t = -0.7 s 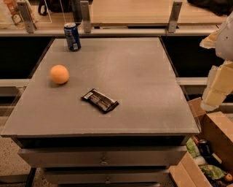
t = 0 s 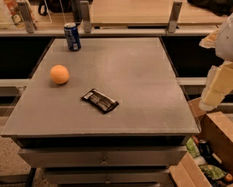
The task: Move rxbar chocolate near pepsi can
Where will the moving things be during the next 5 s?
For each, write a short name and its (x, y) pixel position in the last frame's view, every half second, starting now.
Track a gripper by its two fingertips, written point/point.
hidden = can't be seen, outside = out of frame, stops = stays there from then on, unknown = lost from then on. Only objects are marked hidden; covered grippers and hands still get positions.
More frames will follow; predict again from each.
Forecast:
black chocolate rxbar: (100, 101) (100, 101) (100, 101) (100, 101) (100, 101) (100, 101) (100, 101) (100, 101) (100, 100) (100, 99) (102, 92)
robot gripper: (204, 108)/(201, 44) (176, 108)/(179, 51) (148, 109)/(157, 57) (124, 110)/(138, 63) (108, 112)/(125, 69) (95, 115)/(114, 76) (92, 118)/(109, 83) (92, 117)/(106, 88) (95, 111)/(104, 91) (97, 106)/(102, 93) (99, 98)/(104, 86)

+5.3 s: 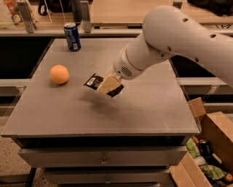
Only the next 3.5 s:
black chocolate rxbar: (104, 85) (100, 68) (97, 50) (88, 50) (79, 50) (83, 49) (90, 49) (92, 54)
robot gripper: (101, 91)/(106, 79) (97, 74)/(102, 62) (93, 56)/(98, 45) (84, 55)/(89, 44) (76, 54)/(80, 44) (80, 54)/(84, 44) (86, 53)/(90, 43) (85, 57)/(94, 41)

